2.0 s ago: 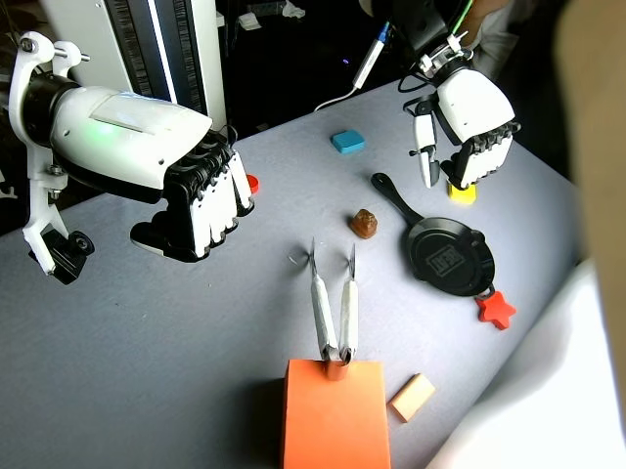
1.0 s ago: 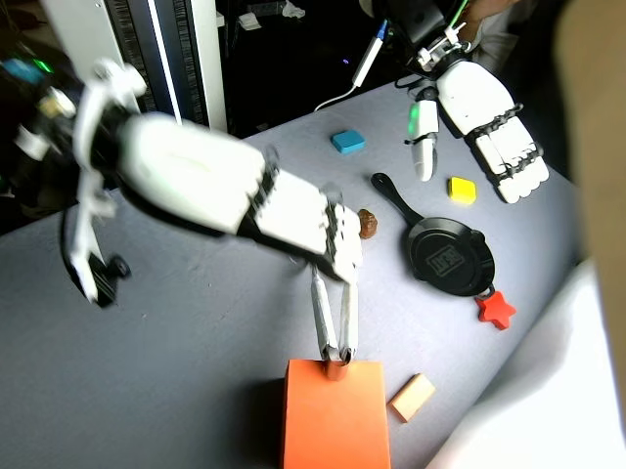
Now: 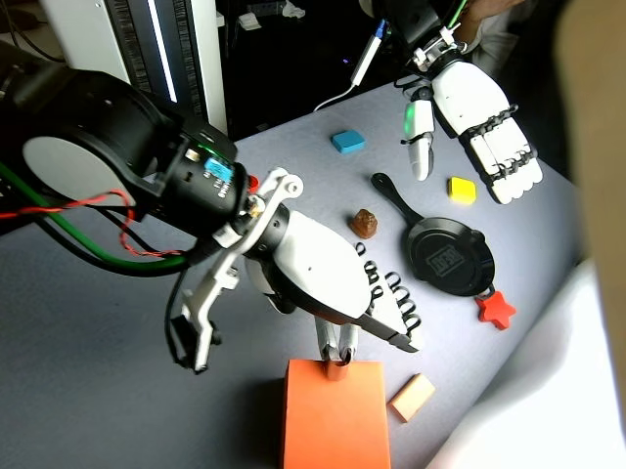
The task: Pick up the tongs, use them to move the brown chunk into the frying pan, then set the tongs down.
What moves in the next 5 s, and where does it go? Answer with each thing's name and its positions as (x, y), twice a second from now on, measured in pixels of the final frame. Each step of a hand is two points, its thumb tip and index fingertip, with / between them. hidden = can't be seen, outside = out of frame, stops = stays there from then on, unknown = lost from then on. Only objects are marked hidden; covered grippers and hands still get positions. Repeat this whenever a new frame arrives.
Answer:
metal tongs: (335, 311) (335, 311) (335, 311) (335, 311) (332, 306) (330, 269) (329, 224) (327, 197) (326, 195) (324, 194) (326, 199)
orange box: (335, 418) (335, 418) (335, 418) (335, 418) (325, 417) stops
left robot hand: (300, 304)/(407, 313) (304, 312)/(407, 323) (308, 321)/(407, 334) (313, 327)/(403, 342) (313, 319)/(380, 326) (313, 280)/(376, 285) (313, 233)/(376, 237) (313, 205)/(375, 209) (313, 206)/(370, 207) (313, 207)/(366, 206) (316, 205)/(364, 215)
right robot hand: (421, 178)/(504, 201) (421, 177)/(504, 200) (421, 176)/(505, 199) (422, 176)/(504, 199) (422, 176)/(505, 199) (427, 177)/(511, 201) (433, 178)/(517, 203) (441, 178)/(525, 203) (452, 177)/(537, 200) (463, 175)/(548, 197) (468, 175)/(552, 195)

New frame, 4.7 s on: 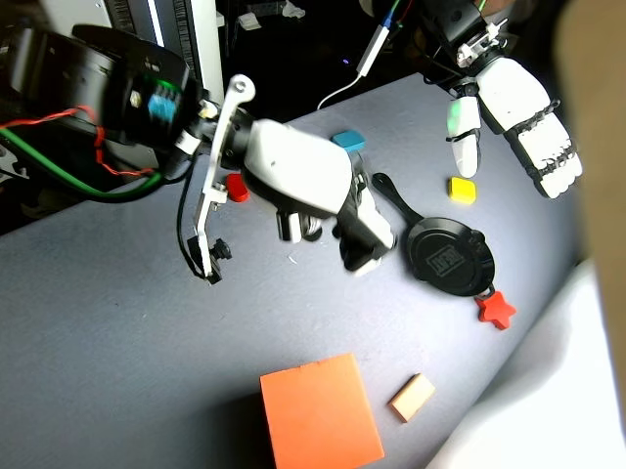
metal tongs: (324, 193) (328, 202) (333, 211) (335, 221) (338, 229) (338, 222) (338, 217) (334, 227) (332, 232) (331, 232) (326, 225)
left robot hand: (313, 207)/(364, 205) (318, 204)/(363, 221) (323, 200)/(363, 236) (326, 209)/(362, 246) (330, 216)/(362, 254) (330, 210)/(367, 249) (330, 205)/(367, 245) (328, 214)/(361, 253) (326, 218)/(356, 257) (325, 218)/(352, 258) (321, 211)/(338, 255)

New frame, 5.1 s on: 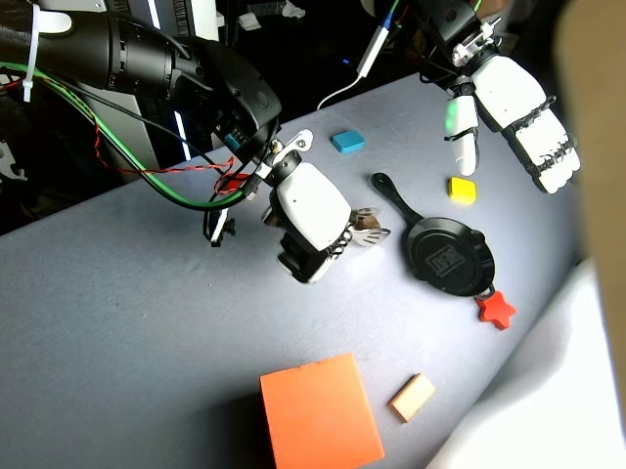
metal tongs: (325, 222) (319, 209) (350, 223) (380, 236) (411, 250) (411, 256) (415, 258) (411, 248) (373, 251) (323, 273) (305, 268)
brown chunk: (366, 225) (357, 215) hidden hidden hidden hidden hidden hidden (439, 256) stops
left robot hand: (321, 208)/(332, 253) (314, 197)/(323, 239) (346, 210)/(358, 251) (379, 223)/(393, 263) (411, 235)/(427, 276) (408, 241)/(430, 282) (411, 242)/(442, 283) (407, 234)/(446, 272) (369, 236)/(404, 277) (319, 259)/(344, 307) (300, 253)/(317, 305)
right robot hand: (467, 173)/(550, 191) (467, 173)/(550, 191) (466, 173)/(549, 191) (466, 174)/(549, 192) (466, 174)/(549, 192) (466, 174)/(549, 192) (466, 174)/(550, 192) (465, 174)/(549, 191) (458, 173)/(542, 191) (438, 173)/(520, 197) (391, 179)/(466, 213)

